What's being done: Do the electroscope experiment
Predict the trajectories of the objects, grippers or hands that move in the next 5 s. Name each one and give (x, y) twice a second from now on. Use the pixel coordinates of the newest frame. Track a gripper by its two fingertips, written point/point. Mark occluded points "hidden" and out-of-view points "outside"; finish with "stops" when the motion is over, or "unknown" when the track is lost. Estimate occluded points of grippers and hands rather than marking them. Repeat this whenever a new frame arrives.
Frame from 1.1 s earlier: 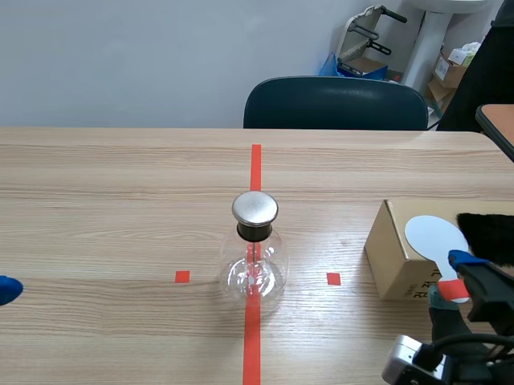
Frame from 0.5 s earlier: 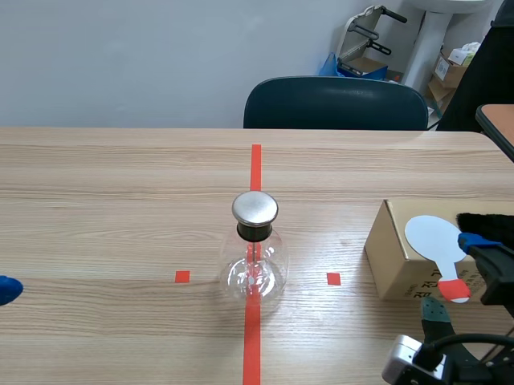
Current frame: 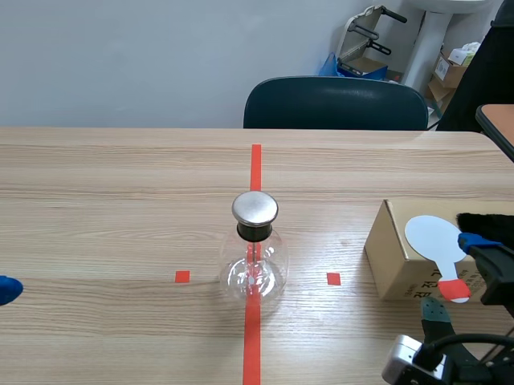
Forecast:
robot's left gripper: (12, 294)/outside (12, 294)/outside (12, 294)/outside (12, 294)/outside (13, 295)/outside (13, 295)/outside (12, 291)/outside (34, 237)/(75, 280) outside/(57, 202) outside/(14, 242) outside
robot's right gripper: (429, 304)/(466, 248) (429, 304)/(466, 248) (429, 304)/(466, 248) (429, 304)/(466, 248) (429, 304)/(466, 248) (429, 304)/(466, 248) (429, 304)/(466, 248) outside/(484, 325) (402, 228)/(501, 163) (299, 194)/(378, 138) (293, 180)/(373, 114)

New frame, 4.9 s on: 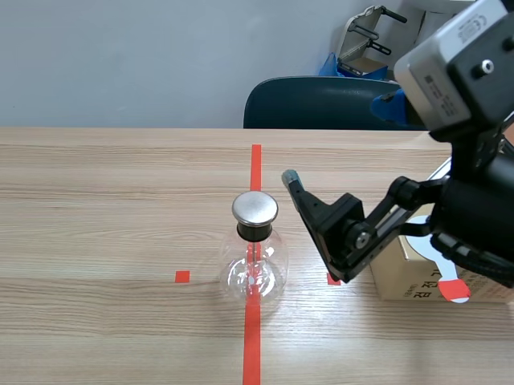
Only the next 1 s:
robot's left gripper: outside outside outside/(18, 210)

